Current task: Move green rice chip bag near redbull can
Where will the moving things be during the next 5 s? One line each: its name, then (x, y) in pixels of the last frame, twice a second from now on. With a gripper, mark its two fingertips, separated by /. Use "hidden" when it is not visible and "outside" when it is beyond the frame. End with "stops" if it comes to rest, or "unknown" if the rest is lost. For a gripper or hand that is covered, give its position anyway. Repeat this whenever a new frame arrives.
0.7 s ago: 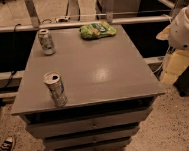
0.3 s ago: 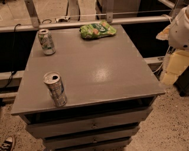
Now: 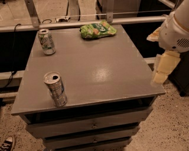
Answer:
green rice chip bag: (98, 30) (98, 30) (98, 30) (98, 30) (98, 30) (98, 30) (98, 30) (98, 30) (97, 30) (96, 30) (92, 30)
robot gripper: (154, 85)/(147, 39) (133, 72)/(128, 33) (117, 61)/(116, 27) (104, 50)/(107, 21) (97, 42)/(104, 16) (92, 38)/(103, 15) (91, 39)/(102, 18) (89, 40)/(100, 21) (89, 40)/(99, 24) (91, 38)/(97, 27) (90, 34)/(94, 28)

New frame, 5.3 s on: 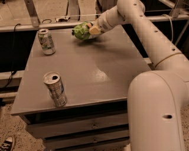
green rice chip bag: (89, 30) (91, 33) (93, 38) (94, 46) (95, 52) (90, 59) (85, 65) (82, 68) (80, 70) (81, 71) (82, 72)
robot gripper: (89, 32)/(93, 27) (93, 34)/(95, 27) (97, 39)/(98, 31) (99, 46)/(100, 37) (101, 52)/(101, 43) (96, 60)/(96, 50) (92, 65)/(91, 55) (88, 70)/(88, 59) (85, 72)/(86, 60) (87, 79)/(87, 57) (96, 83)/(96, 46)

